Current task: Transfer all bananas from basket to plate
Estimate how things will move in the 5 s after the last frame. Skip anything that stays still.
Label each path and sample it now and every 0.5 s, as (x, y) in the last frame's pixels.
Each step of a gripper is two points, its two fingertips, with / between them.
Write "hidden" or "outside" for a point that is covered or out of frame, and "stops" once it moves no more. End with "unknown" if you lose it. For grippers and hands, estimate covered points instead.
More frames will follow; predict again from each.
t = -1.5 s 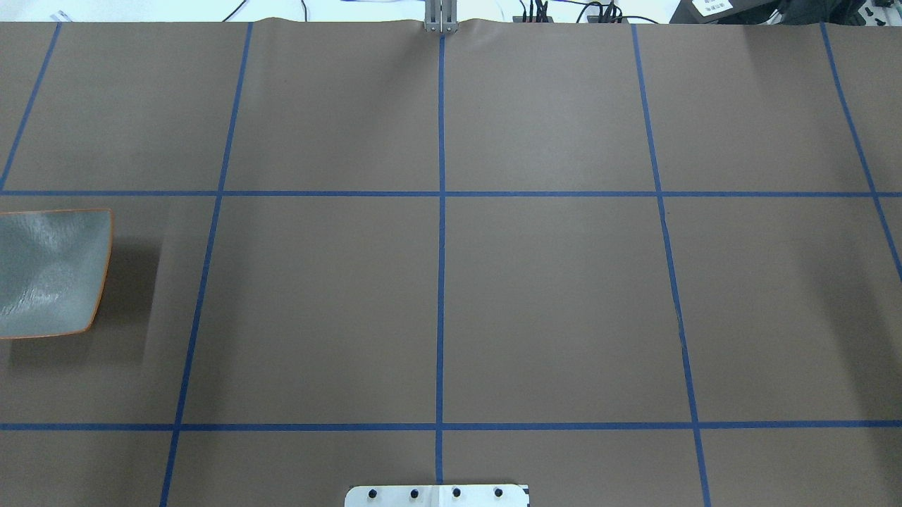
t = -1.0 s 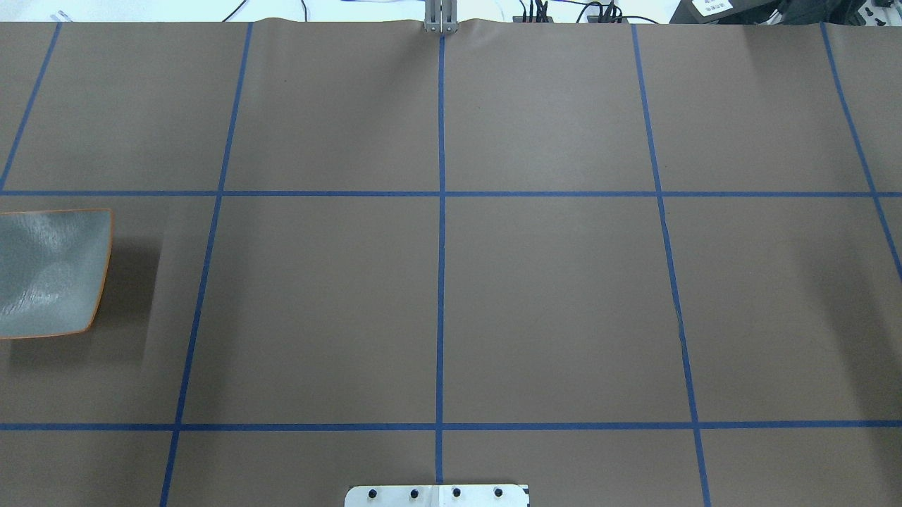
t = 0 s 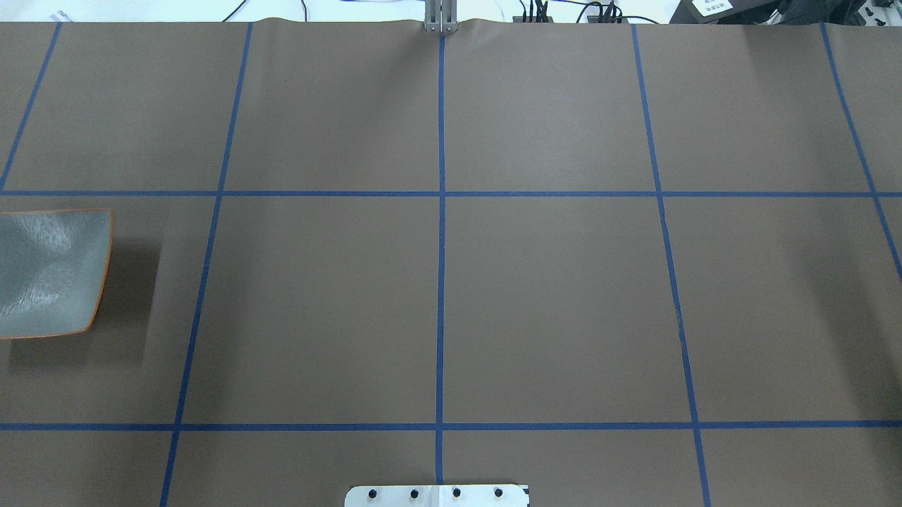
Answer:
yellow banana: hidden hidden hidden hidden hidden hidden hidden hidden hidden (899, 96) (850, 70)
robot's right gripper: outside outside outside outside outside outside outside outside outside outside (839, 34)/(861, 49)

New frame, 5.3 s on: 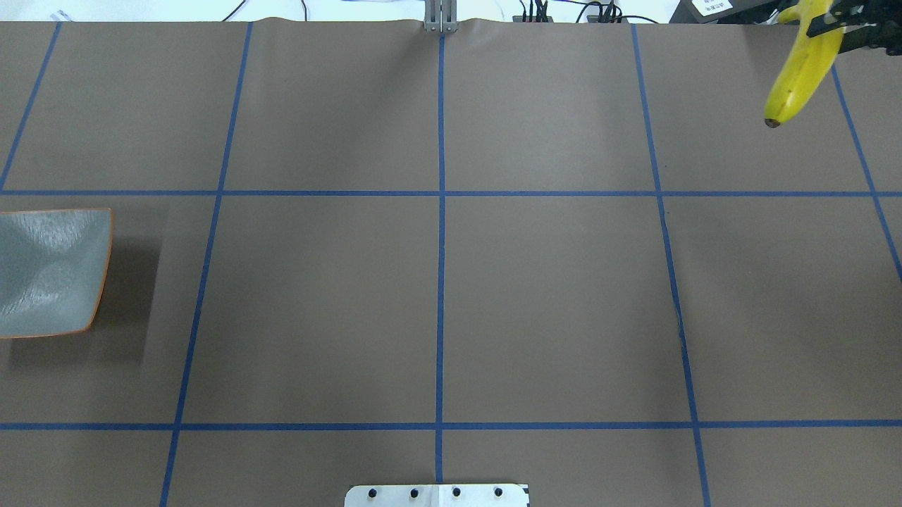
yellow banana: (805, 62) (662, 89) (544, 120) (489, 151) (445, 176) (423, 189) (418, 192) (412, 193) (399, 194) (273, 205) (175, 222)
robot's left gripper: (13, 87)/(51, 96) (200, 95)/(238, 87) (321, 157)/(364, 150) (366, 194)/(411, 191) (381, 205)/(427, 203) (394, 213)/(434, 213) (412, 227)/(449, 229) (426, 233)/(445, 234) (404, 235)/(423, 234) (284, 243)/(300, 241) (131, 262)/(148, 264)
robot's right gripper: (751, 31)/(772, 47) (625, 50)/(647, 67) (541, 92)/(565, 107) (480, 132)/(504, 145) (433, 157)/(459, 168) (418, 164)/(445, 175) (414, 166)/(441, 177) (411, 163)/(437, 174) (427, 130)/(483, 157) (541, 113)/(593, 137) (669, 127)/(724, 131)

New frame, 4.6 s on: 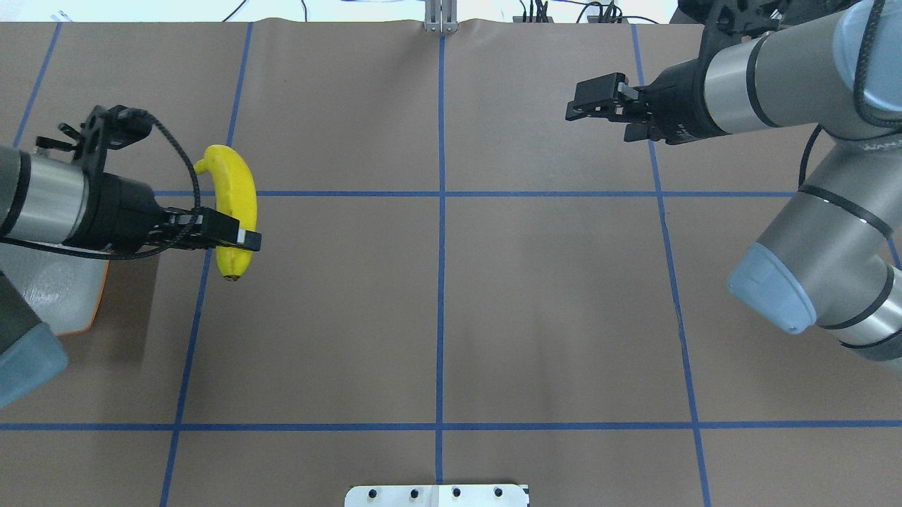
yellow banana: (234, 208) (154, 227) (74, 245) (21, 259) (34, 262) (43, 265) stops
robot's left gripper: (244, 244)/(260, 243) (100, 274)/(117, 277) (41, 293)/(59, 299) (11, 288)/(30, 296) outside/(9, 284) outside outside stops
robot's right gripper: (571, 115)/(625, 134) (711, 132)/(767, 131) (859, 154)/outside outside outside outside outside outside outside outside outside

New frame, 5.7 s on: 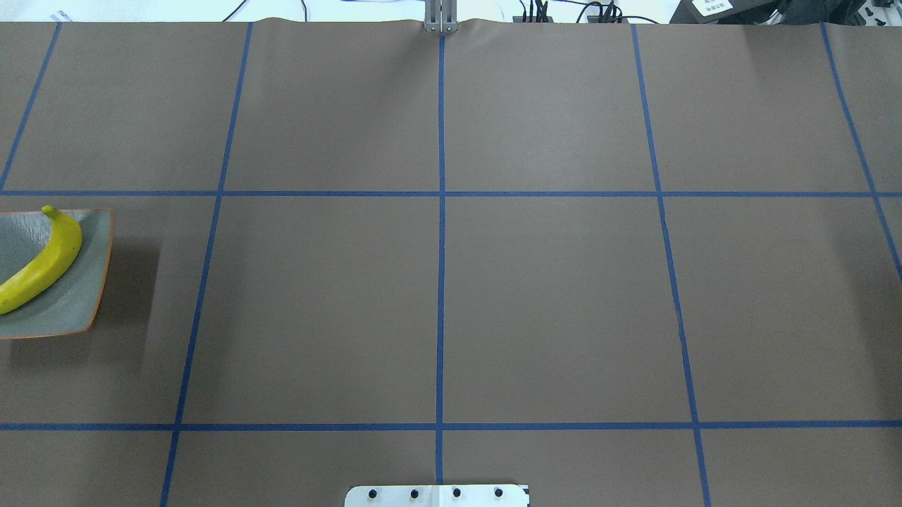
yellow banana: hidden hidden hidden hidden (732, 103) (613, 122) (496, 175) (456, 198) (444, 207) (444, 210) (423, 218)
robot's left gripper: outside outside (18, 160)/(58, 170) (161, 149)/(199, 149) (318, 168)/(360, 166) (378, 186)/(423, 184) (414, 210)/(462, 212) (421, 217)/(470, 219) (429, 230)/(476, 234) (453, 244)/(475, 247) (447, 245)/(468, 248)
robot's right gripper: outside outside outside (849, 102)/(871, 107) (703, 74)/(724, 87) (572, 101)/(593, 118) (474, 150)/(495, 166) (437, 180)/(459, 195) (431, 180)/(454, 195) (428, 178)/(451, 194) (434, 140)/(484, 175)

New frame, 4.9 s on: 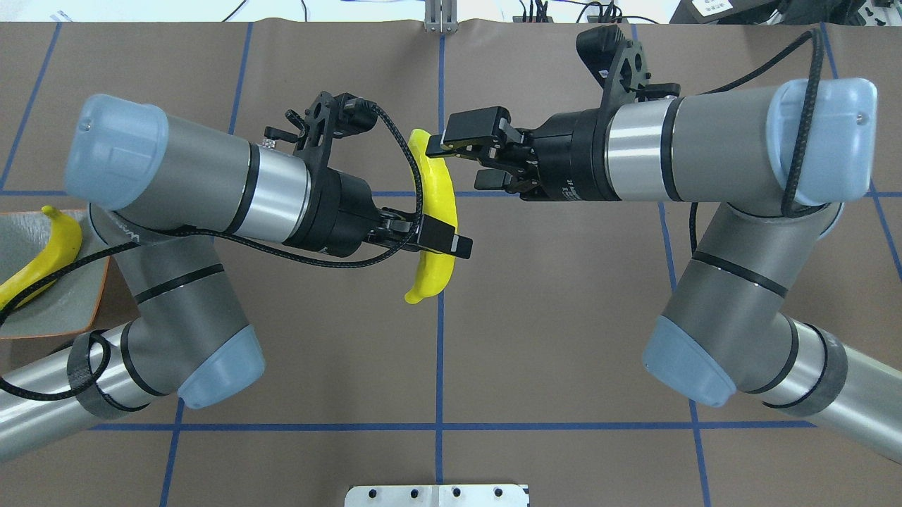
yellow banana: (435, 217) (372, 223) (240, 212) (116, 211) (72, 231) (62, 267) (62, 274) stops
robot's left gripper: (449, 246)/(470, 248) (394, 251)/(413, 253) (257, 230)/(274, 230) (123, 236)/(140, 245) (35, 263)/(52, 276) (15, 273)/(36, 287) (1, 261)/(47, 291) (9, 243)/(52, 273) (15, 234)/(57, 264) stops
robot's right gripper: (430, 150)/(473, 179) (487, 114)/(535, 152) (586, 111)/(638, 136) (718, 133)/(771, 140) (851, 164)/outside outside outside outside outside outside outside

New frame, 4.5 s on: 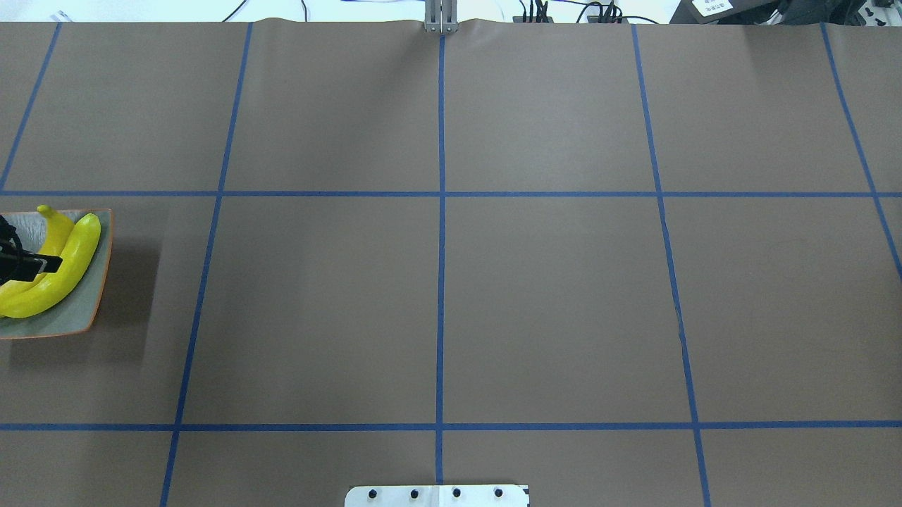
robot's left gripper: (16, 234)/(58, 264) (16, 234)/(59, 264) (16, 234)/(59, 264) (15, 233)/(58, 263) (15, 233)/(58, 263) (16, 234)/(58, 263) (57, 212)/(101, 235) (165, 198)/(208, 210) (277, 203)/(321, 208) (367, 211)/(416, 213) (414, 219)/(465, 220)
robot's right gripper: outside outside outside outside outside outside outside outside outside (859, 41)/(883, 56) (715, 54)/(738, 73)

